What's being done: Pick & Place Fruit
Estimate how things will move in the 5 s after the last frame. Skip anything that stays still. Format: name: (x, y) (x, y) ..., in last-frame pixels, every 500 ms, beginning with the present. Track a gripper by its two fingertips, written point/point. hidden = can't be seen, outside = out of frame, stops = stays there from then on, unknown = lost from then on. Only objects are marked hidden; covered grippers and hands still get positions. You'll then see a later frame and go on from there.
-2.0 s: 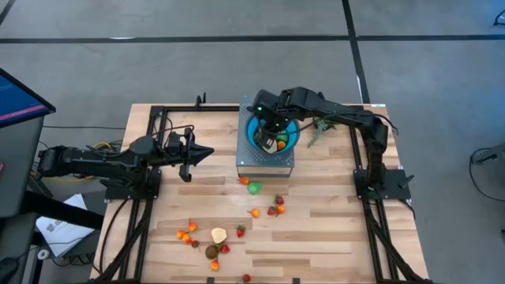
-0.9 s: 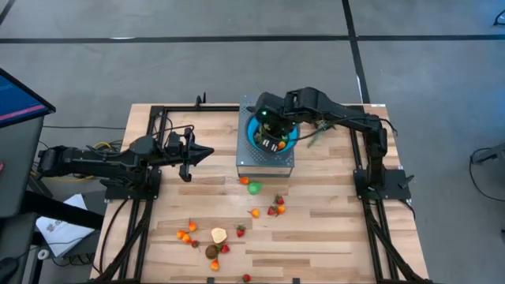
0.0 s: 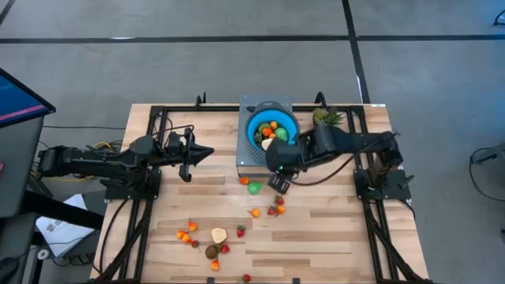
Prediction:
robot's right gripper: (279, 166)/(279, 166) (284, 187)/(284, 187) (287, 201)/(287, 201) (291, 212)/(291, 212) (286, 216)/(286, 216) (280, 219)/(280, 219) (291, 215)/(291, 215) (290, 214)/(290, 214) (285, 208)/(292, 206) (278, 208)/(290, 206) (274, 209)/(283, 208)

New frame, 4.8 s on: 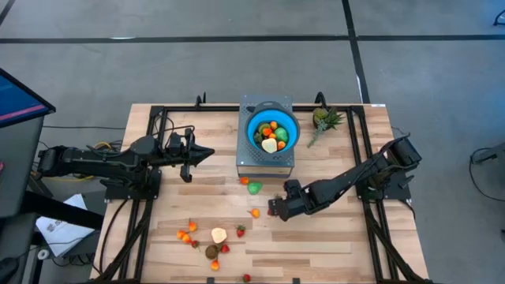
robot's right gripper: (276, 208)/(287, 207) (270, 209)/(279, 208) (266, 211)/(273, 209) (262, 215)/(270, 212) (262, 211)/(269, 211) (272, 200)/(281, 200) (276, 206)/(285, 207) (275, 217)/(284, 217) (267, 215)/(276, 213) (255, 219)/(263, 215) (254, 219)/(262, 214)

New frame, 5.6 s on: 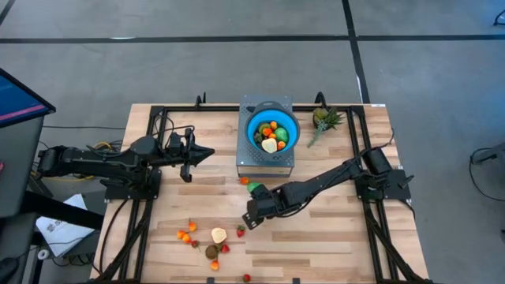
robot's right gripper: (253, 217)/(261, 213) (254, 218)/(261, 214) (256, 220)/(262, 218) (271, 230)/(277, 229) (278, 225)/(284, 224) (280, 218)/(289, 216) (277, 209)/(288, 208) (276, 208)/(286, 206) (277, 209)/(287, 208) stops

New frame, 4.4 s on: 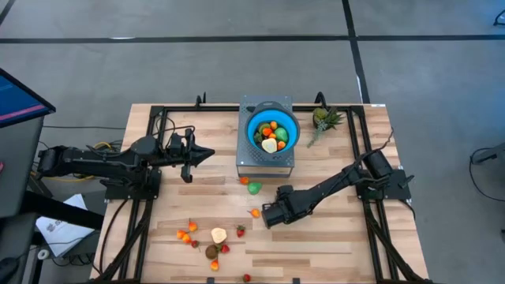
small orange pepper: hidden hidden hidden hidden hidden (282, 125) (280, 125) (279, 131) (278, 138) stops
robot's right gripper: (279, 211)/(288, 210) (280, 211)/(287, 211) (283, 213)/(287, 213) (278, 202)/(282, 201) (275, 155)/(279, 154) (278, 129)/(282, 128) (277, 128)/(281, 126) (273, 130)/(285, 125) (273, 145)/(277, 142) (273, 169)/(276, 167) (278, 194)/(280, 192)

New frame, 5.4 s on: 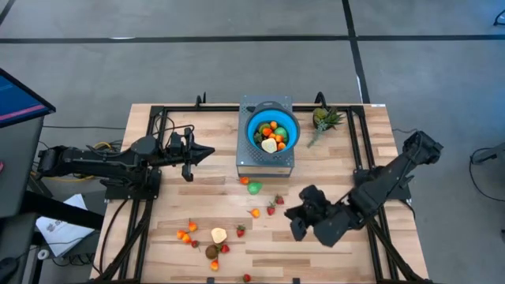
robot's right gripper: (285, 213)/(287, 211) (296, 219)/(298, 217) (279, 216)/(281, 214) (278, 207)/(278, 207) (278, 205)/(280, 203) (272, 204)/(284, 196) stops

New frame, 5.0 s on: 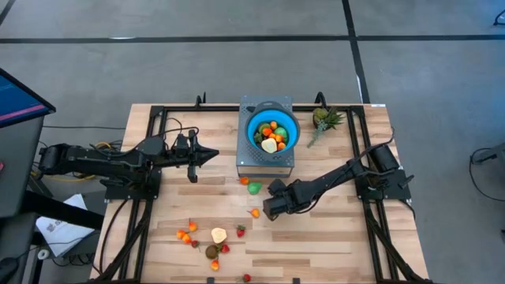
robot's right gripper: (273, 204)/(284, 195) (275, 203)/(281, 197) (275, 203)/(280, 198) (274, 206)/(278, 202) (265, 203)/(269, 198) (251, 175)/(256, 169) (262, 146)/(267, 141) (270, 131)/(275, 126) (274, 135)/(278, 129) stops

